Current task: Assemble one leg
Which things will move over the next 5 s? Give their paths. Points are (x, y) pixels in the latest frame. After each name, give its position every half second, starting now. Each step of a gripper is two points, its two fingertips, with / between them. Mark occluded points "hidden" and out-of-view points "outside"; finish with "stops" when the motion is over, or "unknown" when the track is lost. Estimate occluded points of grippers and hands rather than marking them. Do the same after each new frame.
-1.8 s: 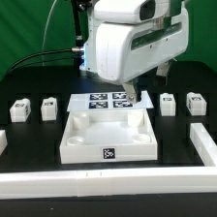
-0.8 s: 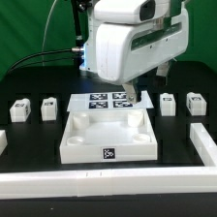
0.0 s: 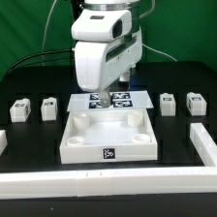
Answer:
white square tabletop: (109, 136) (109, 136) (109, 136) (109, 136) (109, 136) (109, 136) (108, 135) (111, 134) (112, 134) (130, 140) (152, 146)
gripper: (109, 105)/(122, 92) (108, 105)/(121, 92) (108, 111)/(107, 98) (105, 112)/(104, 98) (103, 113)/(100, 100) (103, 122)/(101, 106) (103, 119)/(101, 110) (102, 115)/(101, 114) (102, 115)/(101, 114) (116, 119)/(116, 118) (137, 126)/(136, 124)

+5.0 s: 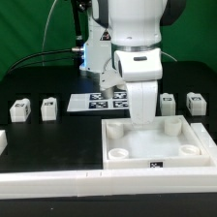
white square tabletop: (152, 146) (156, 149) (157, 150) stops
gripper: (137, 126)/(136, 124) (141, 127)/(140, 126) (140, 129)/(140, 127) (141, 136)/(138, 122) (141, 136)/(138, 119) (142, 117)/(141, 103) (138, 118)/(143, 104) (133, 111)/(157, 102) (155, 106)/(184, 99) (185, 101)/(212, 95) (175, 98)/(203, 93)

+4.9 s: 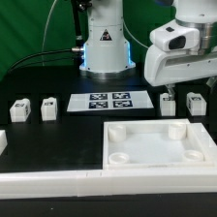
white table leg with tags: (196, 103) (196, 103) (196, 103) (196, 103) (196, 103) (195, 104) (193, 104) (191, 97) (187, 81) (184, 72) (182, 77)
gripper: (179, 100)/(206, 94) (175, 97)/(202, 94) (185, 98)/(212, 95) (185, 104)/(211, 100) (186, 109)/(213, 106) (183, 109)/(209, 106) (190, 108)/(202, 107) (190, 108)/(202, 107) (187, 91)/(200, 90) (179, 73)/(192, 71) (185, 79)/(198, 77)

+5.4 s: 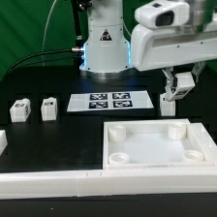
white table leg with tags: (180, 86) (178, 87) (180, 87) (189, 83) (193, 86) (190, 90) (186, 94) (179, 98) (187, 107) (192, 115) (193, 118)
gripper: (177, 86)/(190, 83) (176, 82)/(190, 80) (169, 83)/(183, 80) (180, 75)/(195, 73) (188, 79)/(204, 76) (179, 82)/(196, 80) (178, 86)/(197, 82) (169, 88)/(189, 86) (179, 94)/(198, 91) (184, 102)/(203, 100) (185, 107)/(203, 104)

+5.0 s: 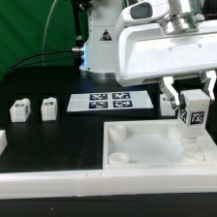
white square tabletop: (157, 150) (157, 150) (157, 150) (157, 150) (157, 149) (156, 149) (154, 148) (143, 147) stops
white table leg with tags: (193, 118) (196, 123) (196, 127) (197, 128) (198, 129) (198, 133) (194, 134) (182, 135) stops
gripper: (185, 107)/(203, 104) (187, 112)/(206, 109) (188, 116)/(206, 113) (187, 116)/(206, 113) (192, 117)/(210, 114) (190, 121)/(208, 119) (187, 123)/(205, 120) (171, 126)/(190, 123) (168, 127)/(197, 122) (164, 128)/(204, 121) (164, 124)/(205, 116)

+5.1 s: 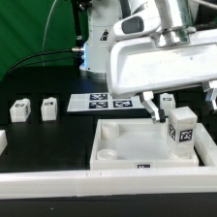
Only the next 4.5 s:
white square tabletop: (143, 147) (143, 147) (143, 147) (143, 147) (143, 147) (143, 147) (143, 147) (143, 147) (144, 147) (149, 147)
gripper: (165, 120)/(206, 113) (169, 120)/(209, 110) (161, 121)/(200, 106) (158, 120)/(197, 105) (153, 119)/(197, 109) (152, 120)/(196, 110) (156, 128)/(200, 117) (163, 131)/(199, 121) (170, 130)/(188, 125) (171, 128)/(192, 127)

